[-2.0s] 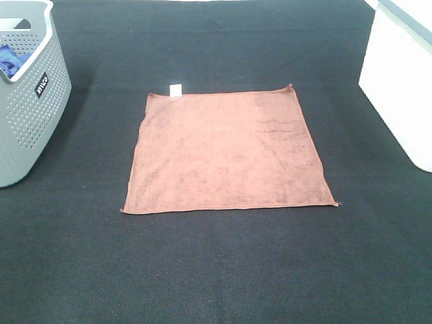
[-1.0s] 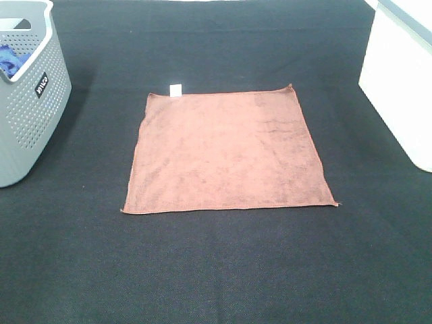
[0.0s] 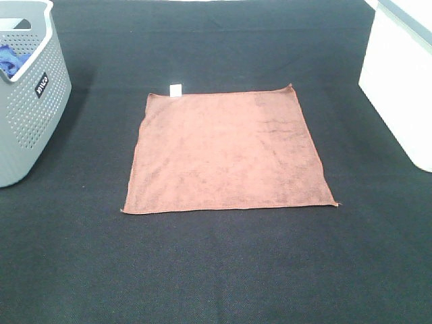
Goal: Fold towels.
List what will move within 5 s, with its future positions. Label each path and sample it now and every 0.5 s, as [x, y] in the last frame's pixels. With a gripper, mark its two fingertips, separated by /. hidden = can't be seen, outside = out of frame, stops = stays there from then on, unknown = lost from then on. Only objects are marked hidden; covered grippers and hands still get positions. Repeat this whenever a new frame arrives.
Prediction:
left gripper: outside outside outside outside outside outside outside [136, 158]/[103, 175] [153, 171]/[126, 185] [163, 176]/[147, 184] [170, 182]/[163, 185]
right gripper: outside outside outside outside outside outside outside [336, 135]/[374, 147] [315, 161]/[346, 170] [307, 169]/[329, 175] [301, 177]/[314, 178]

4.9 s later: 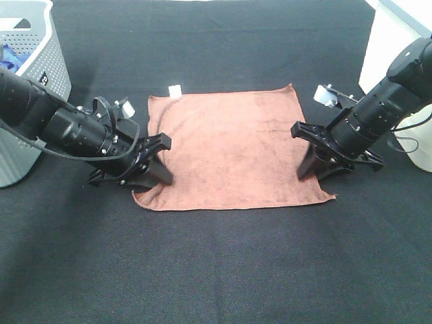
orange towel: [230, 152] [228, 155] [226, 178] [225, 148] [222, 136] [219, 134] [219, 135] [219, 135] [219, 135] [197, 128] [208, 128]
left gripper: [171, 181]/[165, 184] [158, 190]/[153, 191] [148, 225]/[142, 225] [156, 155]/[150, 157] [158, 128]/[152, 130] [163, 117]/[142, 124] [156, 117]/[119, 128] [157, 129]/[122, 140] [153, 138]/[139, 142] [131, 109]/[125, 110] [182, 99]/[176, 100]
right gripper: [300, 177]/[314, 178] [310, 178]/[317, 178] [316, 200]/[322, 200] [304, 131]/[310, 132] [291, 111]/[296, 113] [279, 108]/[298, 114] [278, 108]/[313, 119] stops

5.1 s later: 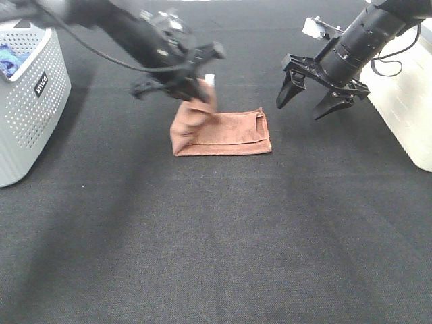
orange towel: [216, 130] [227, 132] [230, 130] [230, 130] [230, 131] [236, 130] stops
left gripper: [206, 100]/[200, 101] [245, 111]/[238, 113] [265, 84]/[233, 102] [186, 52]/[158, 66] [179, 59]/[149, 72] [179, 59]/[149, 72] [175, 55]/[144, 67] [167, 42]/[134, 51] outside outside outside
right gripper: [278, 107]/[315, 119] [277, 107]/[313, 119] [277, 107]/[314, 119] [221, 83]/[256, 99] [213, 106]/[240, 128] [246, 112]/[272, 131] [261, 116]/[289, 132] [284, 101]/[319, 115] [315, 70]/[359, 81] [359, 64]/[413, 74] outside

